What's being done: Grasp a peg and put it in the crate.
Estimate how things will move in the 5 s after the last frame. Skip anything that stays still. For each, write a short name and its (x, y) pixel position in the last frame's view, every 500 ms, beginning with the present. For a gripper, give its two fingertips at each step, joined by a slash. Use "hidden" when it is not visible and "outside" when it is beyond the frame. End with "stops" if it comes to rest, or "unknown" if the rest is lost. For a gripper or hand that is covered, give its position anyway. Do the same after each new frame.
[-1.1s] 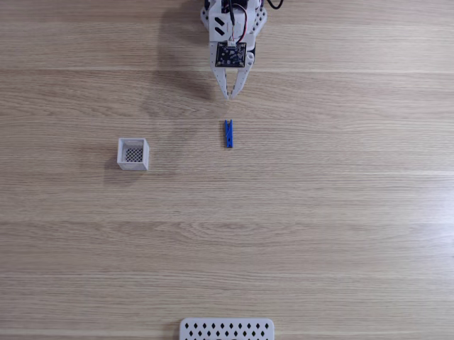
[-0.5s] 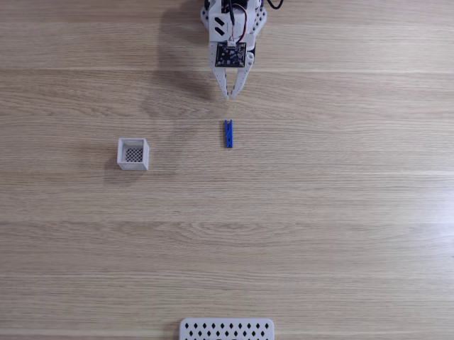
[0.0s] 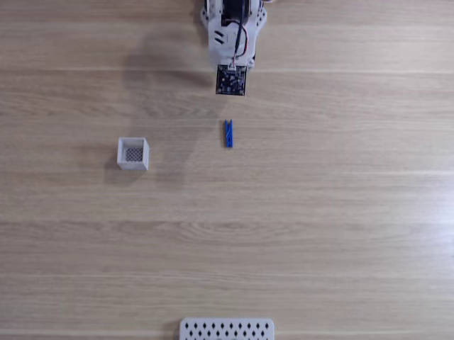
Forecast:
blue clothes peg: (228, 134) hidden hidden hidden hidden (201, 173) (155, 161) (117, 152) (118, 154) (128, 157) (133, 159)
gripper: (229, 84)/(229, 84) (229, 127)/(242, 128) (222, 130)/(235, 132) (222, 132)/(234, 134) (231, 138)/(235, 138) (200, 174)/(205, 175) (128, 147)/(132, 149) (113, 155)/(116, 158) (121, 155)/(124, 157) (120, 156)/(132, 164) (116, 145)/(116, 145)

